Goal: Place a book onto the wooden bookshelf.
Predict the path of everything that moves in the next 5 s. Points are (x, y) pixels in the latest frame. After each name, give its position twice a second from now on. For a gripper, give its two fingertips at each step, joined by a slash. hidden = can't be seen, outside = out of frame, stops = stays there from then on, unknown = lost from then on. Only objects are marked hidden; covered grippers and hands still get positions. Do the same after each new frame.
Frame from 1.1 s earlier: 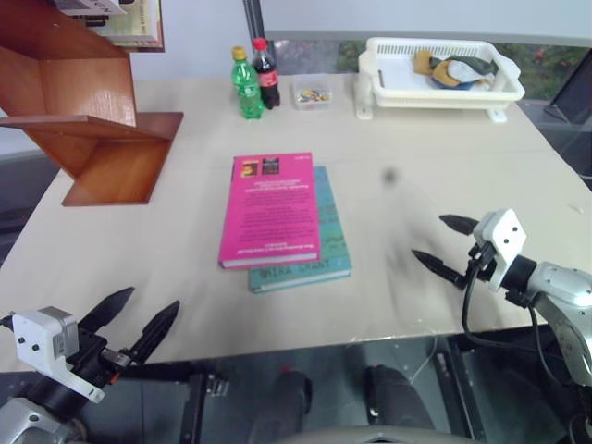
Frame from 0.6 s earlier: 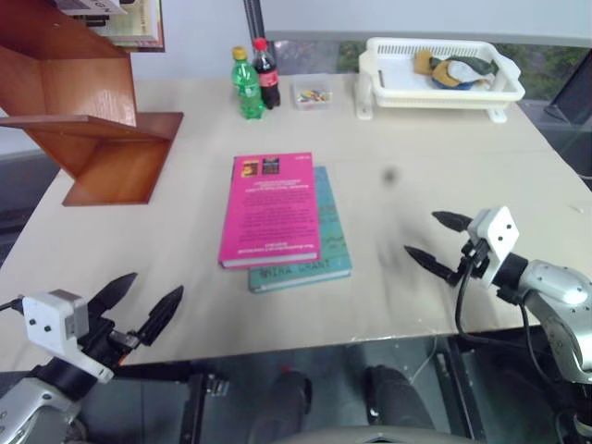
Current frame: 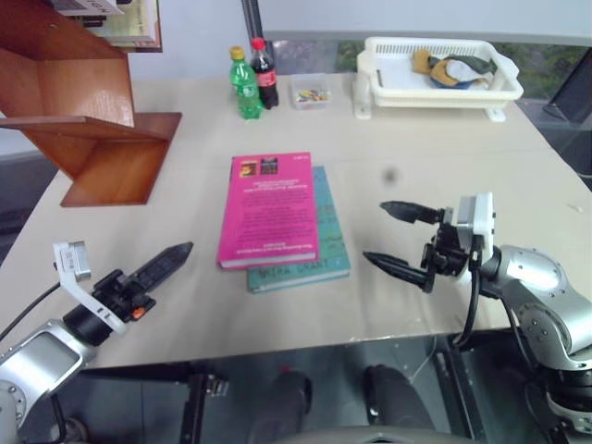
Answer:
pink hardcover book: (270, 210) (270, 210) (270, 210) (270, 210) (258, 196) (239, 174) (124, 85) (97, 64) (113, 55) (44, 85) (30, 95)
left gripper: (191, 242)/(190, 249) (214, 228)/(209, 243) (233, 220)/(225, 241) (240, 221)/(233, 235) (227, 215)/(222, 224) (202, 203)/(197, 211) (49, 91)/(72, 113) (13, 49)/(23, 72) (66, 32)/(80, 59) outside outside
right gripper: (380, 204)/(363, 253) (378, 200)/(360, 252) (385, 200)/(365, 252) (390, 201)/(369, 254) (384, 200)/(364, 253) (375, 197)/(354, 250) (349, 161)/(331, 214) (346, 154)/(327, 205) (350, 156)/(329, 206) (341, 139)/(321, 194) (320, 104)/(305, 173)

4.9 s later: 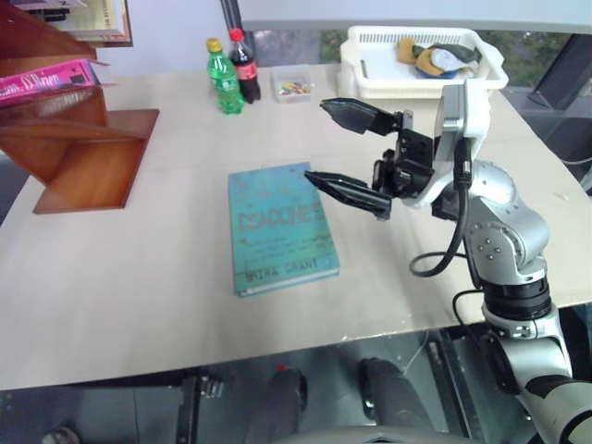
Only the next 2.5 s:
pink hardcover book: (23, 92) (56, 108) (61, 109) (58, 106) (64, 101) (59, 103)
left gripper: outside outside (23, 130)/(49, 134) (98, 124)/(120, 136) (122, 99)/(147, 105) (172, 123)/(194, 126)
right gripper: (320, 104)/(304, 173) (322, 107)/(305, 173) (327, 116)/(308, 179) (337, 119)/(314, 180) (344, 118)/(319, 178) (352, 127)/(326, 184)

